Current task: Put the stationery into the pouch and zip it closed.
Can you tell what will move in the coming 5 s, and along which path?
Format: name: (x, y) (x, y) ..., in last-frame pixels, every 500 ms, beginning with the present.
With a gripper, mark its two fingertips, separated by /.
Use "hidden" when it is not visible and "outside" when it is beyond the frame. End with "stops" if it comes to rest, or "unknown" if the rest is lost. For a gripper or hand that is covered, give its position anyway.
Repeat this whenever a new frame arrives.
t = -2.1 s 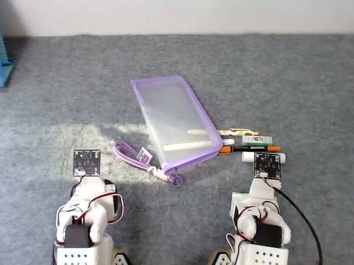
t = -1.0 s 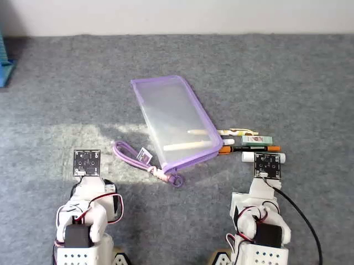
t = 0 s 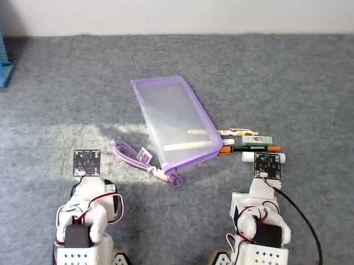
translucent purple zip pouch: (176, 122) (176, 122) (176, 122) (171, 104) (168, 96) stops
yellow patterned pen: (223, 132) (223, 132) (223, 132) (222, 126) (222, 123) stops
cream white pen: (199, 145) (199, 145) (199, 145) (198, 138) (197, 135) stops
right gripper: (244, 197)/(248, 198) (240, 172)/(244, 172) (214, 164)/(218, 164) (211, 134)/(215, 133) (190, 134)/(197, 132) (177, 151)/(187, 147) (175, 173)/(186, 166) (192, 171)/(206, 164) (177, 164)/(194, 156) (178, 166)/(193, 159) (181, 166)/(189, 162)

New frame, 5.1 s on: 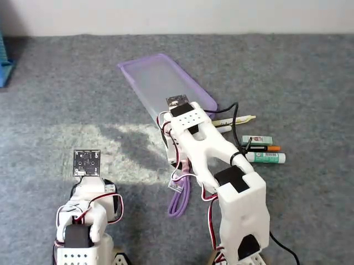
translucent purple zip pouch: (167, 97) (168, 97) (166, 107) (165, 110) (165, 110) (164, 110) (164, 110) (164, 110) (164, 110) (164, 110) (170, 112)
left gripper: (106, 183)/(103, 183) (106, 183)/(103, 183) (106, 183)/(103, 183) (112, 181)/(109, 180) (112, 167)/(109, 166) (133, 150)/(112, 146) (156, 150)/(127, 143) (159, 147)/(133, 140) (162, 144)/(136, 137) (164, 141)/(139, 134) (151, 135)/(139, 133)
right gripper: (181, 166)/(188, 163) (180, 158)/(186, 156) (175, 155)/(181, 152) (176, 151)/(182, 148) (176, 150)/(182, 147) (174, 144)/(180, 142) (174, 143)/(180, 140) (174, 143)/(180, 140) (174, 143)/(180, 140) (174, 143)/(180, 140) (182, 143)/(188, 140)

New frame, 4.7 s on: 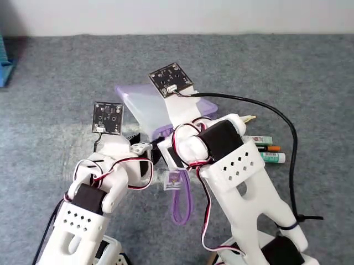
translucent purple zip pouch: (164, 110) (174, 113) (161, 118) (171, 117) (166, 118) (157, 132) (148, 141) (133, 141) stops
left gripper: (163, 137)/(140, 133) (143, 133)/(138, 132) (122, 134)/(117, 132) (145, 127)/(121, 125) (135, 128)/(126, 124) (118, 139)/(113, 139) (115, 147)/(111, 146) (101, 153)/(97, 151) stops
right gripper: (176, 144)/(182, 141) (185, 143)/(191, 140) (226, 128)/(231, 125) (226, 128)/(231, 125) (226, 129)/(231, 126) (219, 126)/(225, 123) (227, 134)/(243, 125) (243, 148)/(263, 135) (249, 157)/(266, 144) (251, 162)/(262, 152) (250, 157)/(258, 150)

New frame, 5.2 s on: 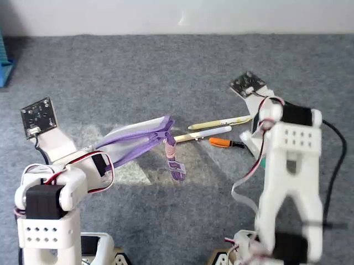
translucent purple zip pouch: (133, 142) (129, 139) (111, 122) (84, 119) (84, 119) (84, 119) (91, 120) (103, 120) (102, 116) (102, 113) (102, 112)
green and white glue stick: (261, 159) (171, 158) (152, 170) (152, 170) (152, 170) (158, 172) (166, 161) (156, 139) (128, 126) (101, 112) hidden
left gripper: (101, 153)/(97, 151) (99, 149)/(96, 147) (79, 129)/(76, 127) (54, 133)/(51, 130) (54, 133)/(51, 130) (54, 133)/(51, 130) (62, 130)/(60, 127) (75, 125)/(73, 122) (76, 123)/(73, 120) (76, 121)/(73, 118) (76, 120)/(73, 117)
right gripper: (251, 153)/(259, 146) (186, 135)/(187, 126) (171, 137)/(177, 129) (162, 161)/(175, 150) (144, 172)/(160, 157) (149, 175)/(163, 163) (157, 160)/(168, 153) (145, 135)/(157, 128) (116, 123)/(129, 114) (87, 110)/(102, 99) (85, 104)/(101, 91)

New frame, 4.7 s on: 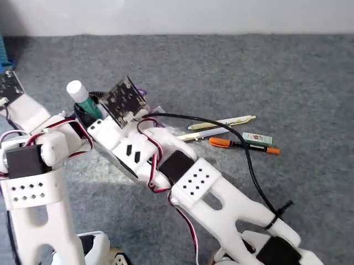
mint green eraser: (257, 140) (257, 140) (257, 140) hidden hidden hidden (251, 145) (252, 147) (223, 136) (172, 116) (121, 97)
orange and black marker: (244, 146) (244, 146) (244, 146) (244, 146) (244, 146) (244, 146) (237, 154) (234, 159) stops
right gripper: (76, 105)/(91, 93) (91, 104)/(108, 90) (118, 108)/(137, 94) (165, 121)/(183, 108) (211, 134)/(229, 123) (238, 145)/(255, 132) (239, 146)/(252, 136) (242, 144)/(252, 137) (214, 135)/(225, 127) (165, 120)/(178, 112) (116, 105)/(131, 97)

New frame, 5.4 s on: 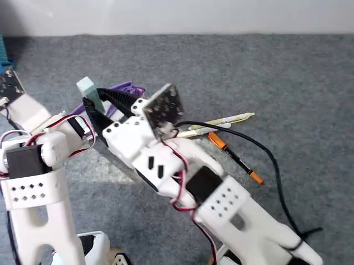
orange and black marker: (236, 158) (236, 158) (236, 158) (236, 158) (236, 158) (236, 159) (235, 158) (216, 158) (163, 128) (120, 98) (114, 100)
right gripper: (84, 98)/(98, 89) (91, 104)/(110, 91) (147, 124)/(166, 111) (214, 146)/(231, 136) (210, 145)/(227, 135) (214, 144)/(226, 136) (217, 140)/(226, 134) (198, 136)/(207, 130) (141, 103)/(155, 97) (95, 75)/(114, 67) (90, 84)/(106, 74)

